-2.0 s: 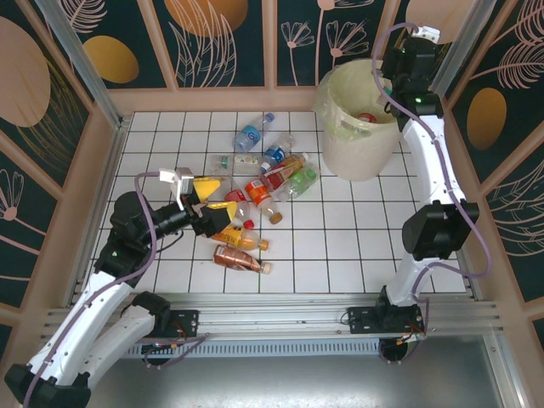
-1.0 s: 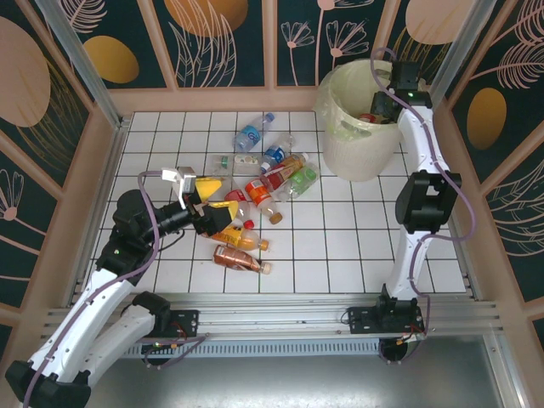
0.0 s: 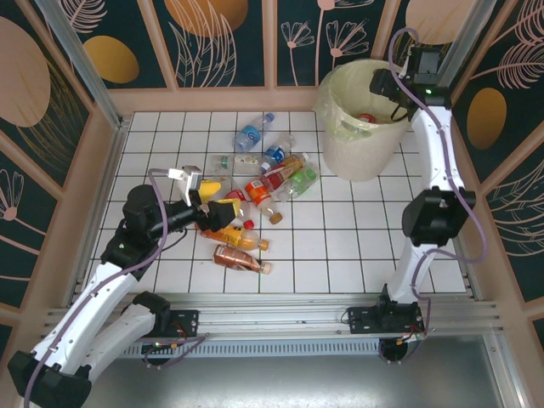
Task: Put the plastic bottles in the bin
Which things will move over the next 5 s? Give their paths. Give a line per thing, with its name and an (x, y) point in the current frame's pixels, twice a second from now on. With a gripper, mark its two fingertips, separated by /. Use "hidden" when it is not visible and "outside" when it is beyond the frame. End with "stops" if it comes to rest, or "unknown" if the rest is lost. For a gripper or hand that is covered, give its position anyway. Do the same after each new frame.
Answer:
orange-label bottle with brown cap: (261, 197) (261, 197) (261, 197) (261, 197) (261, 197) (262, 198) (264, 195) (266, 186) (274, 153) (307, 121) (341, 89)
robot's left gripper: (221, 185)/(239, 200) (220, 183)/(243, 189) (223, 189)/(245, 192) (206, 192)/(231, 198) (205, 197)/(229, 207) (205, 197)/(229, 207) (206, 197)/(230, 208) (207, 197)/(230, 208) (211, 196)/(232, 210) (212, 195)/(232, 211) (212, 192)/(233, 206)
robot's right gripper: (378, 82)/(404, 90) (347, 99)/(373, 102) (293, 186)/(312, 181) (265, 197)/(281, 192) (256, 196)/(273, 189) (255, 201)/(271, 194) (257, 203)/(274, 196) (257, 194)/(272, 188) (258, 152)/(275, 146) (307, 89)/(326, 87) (352, 54)/(372, 57)

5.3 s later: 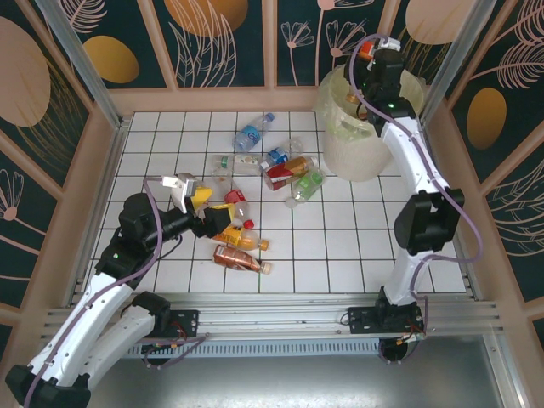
orange-label bottle with brown cap: (361, 71) hidden hidden hidden (357, 115) (356, 116) hidden hidden hidden (355, 116) (355, 116)
robot's left gripper: (213, 191)/(233, 205) (213, 191)/(233, 205) (213, 191)/(233, 205) (213, 191)/(233, 205) (213, 191)/(233, 205) (213, 191)/(233, 205) (212, 192)/(233, 206) (193, 186)/(220, 197) (180, 186)/(210, 198) (155, 186)/(189, 192) (158, 188)/(191, 193)
robot's right gripper: (355, 60)/(373, 66) (352, 79)/(367, 86) (351, 97)/(365, 106) (344, 109)/(358, 118) (343, 101)/(361, 113) (353, 80)/(373, 92) (327, 100)/(351, 102) (276, 196)/(293, 187) (248, 246)/(260, 235) (224, 267)/(235, 252) (218, 274)/(229, 256)

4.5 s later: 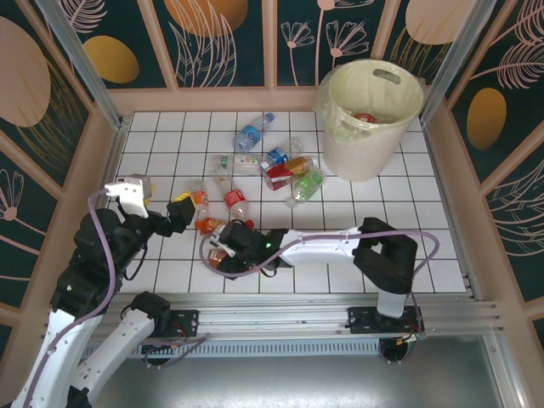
brown bottle with beige cap: (236, 261) (235, 264) (233, 266) (238, 260) (268, 215) (298, 170) (337, 115) (369, 67) (367, 80) (363, 97) (359, 106)
robot's left gripper: (155, 186)/(189, 192) (158, 188)/(191, 194) (165, 185)/(197, 192) (175, 178)/(205, 186) (211, 183)/(230, 200) (229, 194)/(241, 210) (224, 193)/(237, 208) stops
robot's right gripper: (224, 267)/(235, 252) (218, 275)/(229, 256) (218, 273)/(229, 255) (220, 273)/(229, 259) (234, 235)/(245, 226) (268, 181)/(281, 177) (330, 94)/(348, 95) (366, 49)/(383, 55) (363, 64)/(377, 72) (354, 85)/(367, 94) (346, 93)/(363, 105)

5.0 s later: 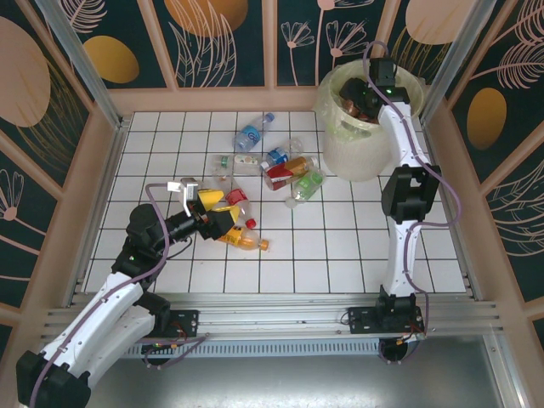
brown bottle with beige cap: (359, 106) (360, 117) (360, 118) (360, 118) (360, 118) (360, 118) (360, 118) (360, 118) (360, 118) (360, 118) hidden
clear cola bottle with red cap: (235, 198) (235, 198) (235, 198) (235, 198) (235, 198) (236, 197) (239, 194) (248, 188) (259, 188) (263, 189) (292, 160)
robot's left gripper: (223, 194)/(238, 207) (223, 193)/(239, 206) (225, 187)/(246, 195) (218, 192)/(245, 189) (217, 187)/(242, 179) (213, 187)/(232, 178) (224, 182)/(235, 176) (239, 164)/(248, 158) (258, 162)/(262, 158) (259, 163)/(262, 159) (253, 155)/(260, 151)
robot's right gripper: (346, 93)/(363, 104) (351, 83)/(371, 99) (360, 74)/(386, 86) (336, 125)/(361, 127) (312, 161)/(334, 158) (311, 168)/(333, 165) (308, 183)/(329, 180) (292, 196)/(307, 195) (261, 189)/(275, 190) (253, 190)/(262, 190) (274, 177)/(284, 176)

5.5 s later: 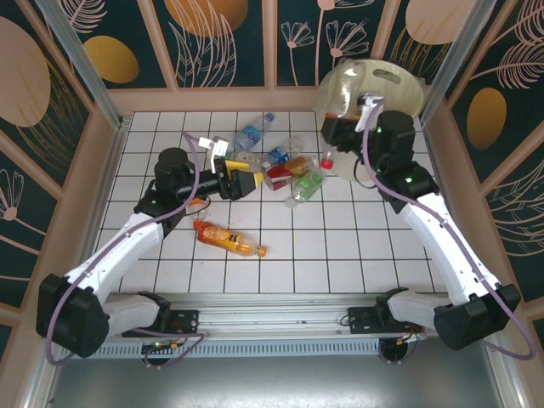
clear cola bottle with red cap: (339, 112) (370, 89) (401, 65) (411, 54) (400, 57) (388, 70) (384, 80) (382, 91) (378, 97) (375, 104) (371, 116)
white bin with liner: (367, 119) (370, 112) (373, 106) (374, 103) (374, 103) (374, 104) (373, 111) (370, 126) (369, 130) stops
robot's left gripper: (249, 167)/(261, 175) (242, 181)/(255, 194) (242, 184)/(255, 197) (243, 185)/(256, 197) (244, 186)/(257, 197) (244, 186)/(257, 198) (244, 186)/(257, 198) (244, 186)/(257, 198) (245, 186)/(257, 198) (242, 186)/(257, 197) (239, 186)/(257, 195)
robot's right gripper: (325, 119)/(341, 119) (370, 75)/(387, 79) (382, 66)/(397, 71) (402, 48)/(414, 55) (385, 58)/(399, 64) (376, 74)/(390, 78) (369, 82)/(383, 86) (370, 104)/(385, 107) (375, 100)/(390, 104) (364, 110)/(381, 115) (364, 105)/(387, 112)

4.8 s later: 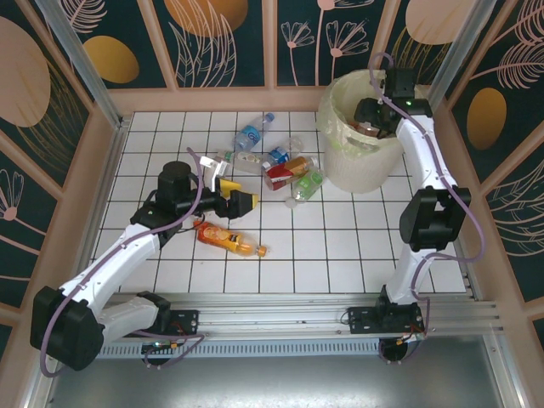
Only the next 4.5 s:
clear bottle with dark blue label: (281, 153) (281, 153) (281, 153) (280, 152) (278, 150) hidden hidden hidden (270, 144) (269, 144)
robot's left gripper: (241, 187)/(257, 197) (240, 180)/(261, 188) (253, 166)/(274, 175) (263, 163)/(278, 174) (270, 167)/(283, 179) (270, 168)/(285, 183) (271, 169)/(285, 183) (271, 177)/(284, 188) (269, 173)/(283, 182) (268, 194)/(281, 199)
robot's right gripper: (362, 114)/(381, 120) (368, 98)/(395, 108) (357, 118)/(385, 121) (345, 151)/(370, 150) (346, 152)/(370, 152) (346, 152)/(369, 152) (346, 153)/(370, 153) (347, 157)/(370, 157) (343, 166)/(364, 169) (320, 175)/(338, 176)

